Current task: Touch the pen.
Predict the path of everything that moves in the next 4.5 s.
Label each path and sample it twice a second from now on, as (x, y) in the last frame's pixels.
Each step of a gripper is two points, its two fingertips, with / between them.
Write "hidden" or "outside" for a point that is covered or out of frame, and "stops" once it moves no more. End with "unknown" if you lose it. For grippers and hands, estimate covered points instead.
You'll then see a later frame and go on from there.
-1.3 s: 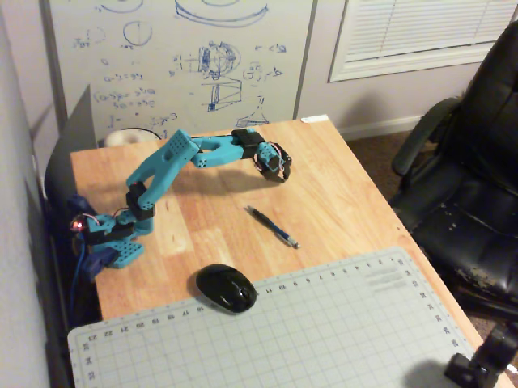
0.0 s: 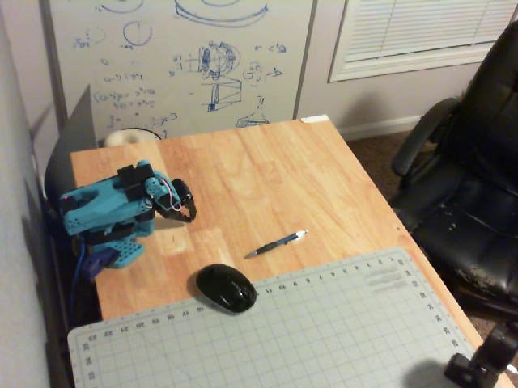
robot gripper: (190, 221)/(193, 219) (203, 216)/(206, 214) (219, 215)/(223, 213) (252, 227)/(255, 226) (268, 238)/(272, 237) (269, 244)/(273, 243) (269, 247)/(273, 246) stops

